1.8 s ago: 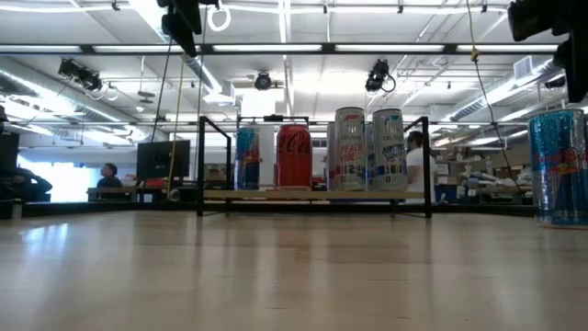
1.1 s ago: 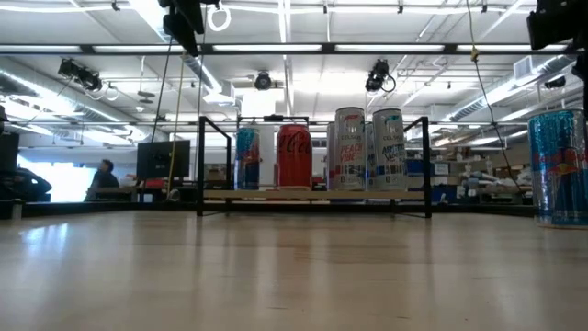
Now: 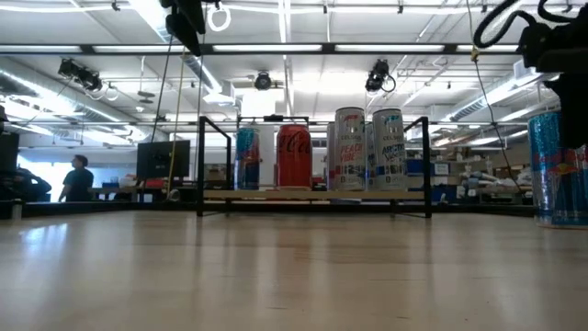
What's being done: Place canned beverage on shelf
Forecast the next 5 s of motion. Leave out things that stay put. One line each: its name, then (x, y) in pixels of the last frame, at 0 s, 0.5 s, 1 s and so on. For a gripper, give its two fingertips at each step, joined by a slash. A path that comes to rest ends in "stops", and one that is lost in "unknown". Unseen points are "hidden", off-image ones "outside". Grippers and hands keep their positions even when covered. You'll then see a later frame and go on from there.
blue and silver Red Bull can: (559, 169) (559, 169) (560, 169) (545, 158) (512, 136) (459, 95) (407, 55) (376, 19) (350, 15) (334, 28) (325, 42)
robot's left gripper: (200, 56)/(203, 35) (200, 56)/(203, 35) (200, 56)/(203, 35) (222, 49)/(228, 29) (225, 48)/(233, 27) (247, 51)/(254, 26) (284, 13)/outside outside (296, 21)/outside (294, 28)/outside (306, 34)/outside
robot's right gripper: (574, 146)/outside (548, 164)/outside (544, 175)/(586, 160) (550, 172)/(578, 160) (503, 141)/(524, 136) (446, 103)/(461, 99) (397, 51)/(405, 56) (377, 7)/(380, 23) outside/(351, 21) (337, 14)/(337, 46) (328, 27)/(327, 59)

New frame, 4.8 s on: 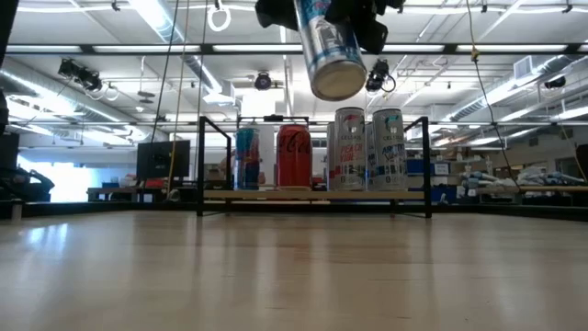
blue and silver Red Bull can: (326, 39) (324, 48) (331, 49) (331, 63) (314, 52) (306, 52) (309, 52) (307, 53) (297, 60) (269, 92) (251, 116)
robot's left gripper: (304, 30)/outside (308, 40)/outside (309, 40)/outside (311, 29)/outside (311, 28)/outside (309, 43)/outside (315, 46)/(307, 1) (311, 41)/(304, 5) (303, 46)/(294, 11) (266, 84)/(255, 61) (264, 105)/(255, 92)
robot's right gripper: (333, 22)/(332, 54) (328, 31)/(324, 62) (337, 33)/(332, 63) (335, 53)/(333, 78) (320, 39)/(317, 66) (311, 41)/(312, 67) (313, 41)/(313, 68) (313, 34)/(312, 64) (316, 25)/(312, 67) outside/(335, 35) outside

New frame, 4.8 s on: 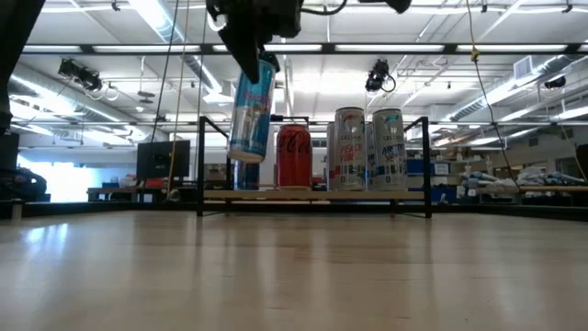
blue and silver Red Bull can: (253, 110) (249, 125) (245, 139) (244, 150) stops
robot's left gripper: (265, 98)/(255, 82) (262, 112)/(255, 102) (261, 119)/(254, 110) (256, 140)/(250, 135) (250, 142)/(241, 137) (247, 143)/(240, 137) (253, 141)/(246, 135) (266, 115)/(261, 109) (269, 77)/(266, 64) (264, 78)/(270, 59) (242, 88)/(264, 78)
robot's right gripper: outside/(359, 4) outside outside outside outside outside outside outside outside outside outside

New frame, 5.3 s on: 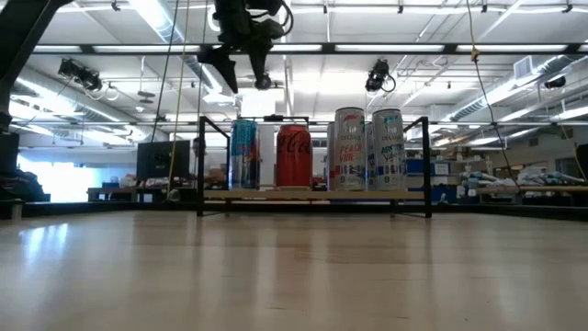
robot's left gripper: (237, 93)/(261, 85) (237, 106)/(260, 100) (226, 112)/(249, 108) (233, 118)/(255, 113) (236, 122)/(258, 117) (240, 129)/(263, 124) (242, 132)/(264, 128) (232, 130)/(247, 127) stops

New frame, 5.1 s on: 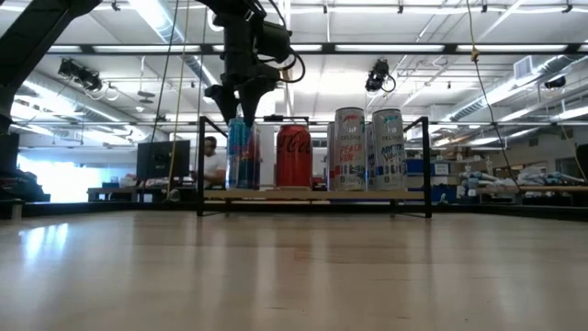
robot's left gripper: (233, 130)/(249, 127) (235, 130)/(251, 126) (235, 130)/(251, 126) (235, 130)/(249, 127) (238, 130)/(254, 126) (235, 116)/(252, 111) (228, 54)/(241, 46) outside outside (164, 30)/(176, 23) (178, 93)/(182, 86)
robot's right gripper: outside outside outside outside outside outside outside outside outside outside outside/(480, 3)

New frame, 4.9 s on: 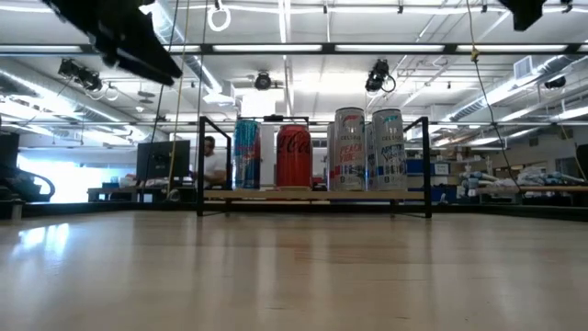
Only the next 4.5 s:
robot's left gripper: (173, 82)/(181, 75) (181, 119)/(161, 107) (151, 155)/(116, 143) (148, 159)/(113, 145) (151, 154)/(116, 139) (150, 154)/(115, 139) (152, 147)/(117, 130) (156, 85)/(121, 54) (164, 57)/(137, 23) (164, 41)/(145, 7)
robot's right gripper: outside (470, 31)/(456, 56) (461, 68)/(452, 84) (464, 84)/(453, 94) (485, 85)/(458, 98) (487, 80)/(461, 103) (485, 73)/(460, 99) (485, 71)/(460, 98) (480, 71)/(458, 97) (472, 74)/(454, 100)

